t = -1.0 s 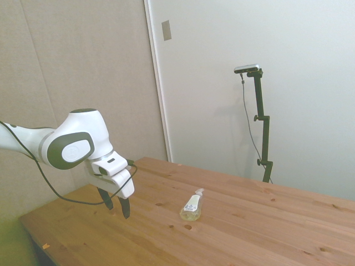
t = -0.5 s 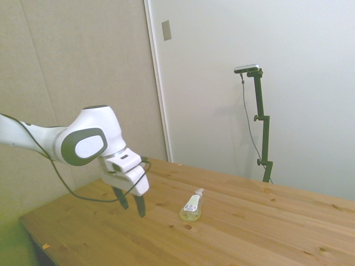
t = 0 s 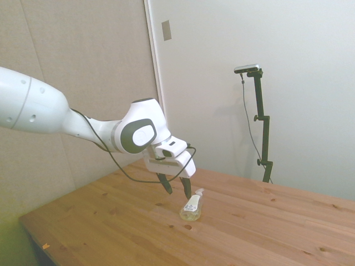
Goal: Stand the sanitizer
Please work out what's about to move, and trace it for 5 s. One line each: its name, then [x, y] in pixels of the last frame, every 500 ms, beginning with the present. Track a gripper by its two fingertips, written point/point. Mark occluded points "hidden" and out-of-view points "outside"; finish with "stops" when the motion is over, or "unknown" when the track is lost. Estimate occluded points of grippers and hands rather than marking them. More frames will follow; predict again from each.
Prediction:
clear sanitizer pump bottle: [192, 207] [192, 207] [192, 207] [192, 207] [193, 207] [194, 207] [190, 207] [187, 194] [191, 184] [198, 186] [197, 187]
gripper: [188, 196]/[171, 191] [202, 182]/[186, 180] [210, 190]/[194, 186] [211, 194]/[196, 190] [210, 195]/[197, 191] [210, 195]/[202, 193] [206, 196]/[205, 195] [201, 174]/[200, 174] [200, 164]/[200, 164] [202, 165]/[202, 164] [199, 167]/[200, 166]

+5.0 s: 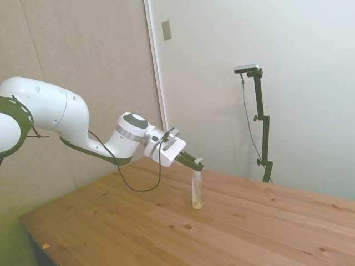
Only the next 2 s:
gripper: [199, 167]/[200, 166] [198, 169]/[198, 168] [196, 170]/[197, 168] [195, 174]/[198, 168] [184, 177]/[184, 167]

